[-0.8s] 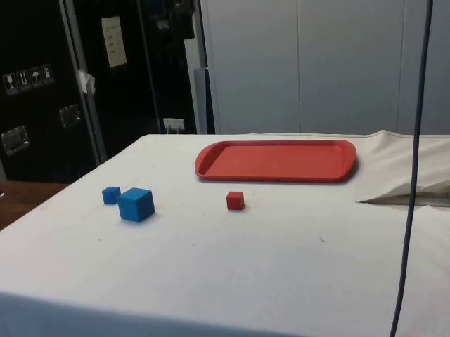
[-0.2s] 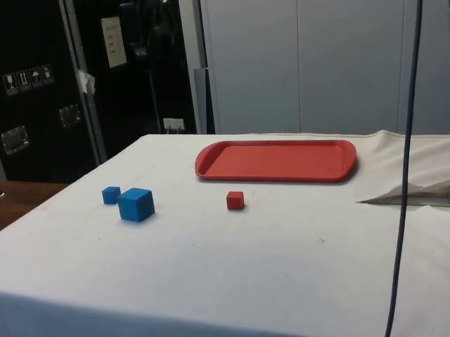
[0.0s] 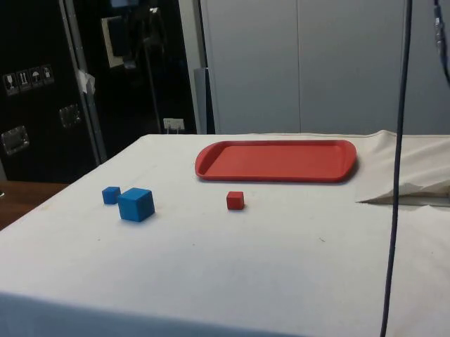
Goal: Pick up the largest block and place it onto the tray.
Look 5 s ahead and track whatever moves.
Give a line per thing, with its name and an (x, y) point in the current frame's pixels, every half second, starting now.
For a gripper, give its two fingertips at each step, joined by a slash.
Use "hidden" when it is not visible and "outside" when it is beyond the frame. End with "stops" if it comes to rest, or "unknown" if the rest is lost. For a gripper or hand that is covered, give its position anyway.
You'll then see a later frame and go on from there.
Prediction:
large blue cube: (136, 204) (136, 204) (136, 204) (136, 204) (136, 204) (136, 204) (136, 205) (133, 200) (131, 193) (128, 172) (134, 156)
robot gripper: (135, 80)/(158, 68) (112, 112)/(138, 97) (99, 136)/(127, 117) (105, 154)/(131, 133) (110, 180)/(134, 157) (117, 199)/(141, 176) (122, 209)/(141, 188) (122, 208)/(137, 188) (119, 201)/(134, 180) (117, 181)/(132, 161) (123, 164)/(137, 146)

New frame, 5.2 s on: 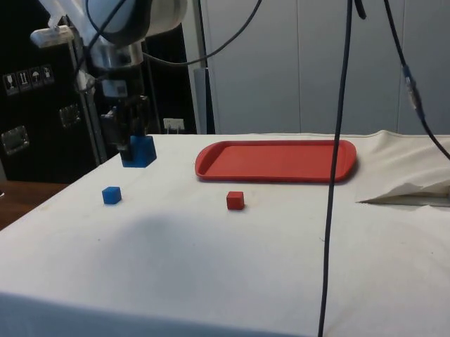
large blue cube: (139, 151) (162, 145) (180, 142) (199, 139) (217, 136) (233, 133) (246, 140) (258, 144) stops
robot gripper: (127, 159)/(141, 141) (153, 153)/(165, 136) (171, 150)/(182, 133) (190, 147)/(200, 131) (209, 143)/(218, 128) (226, 140)/(234, 126) (240, 147)/(246, 133) (253, 151)/(258, 137) (253, 152)/(260, 138) (248, 143)/(257, 130) (243, 132)/(252, 119)

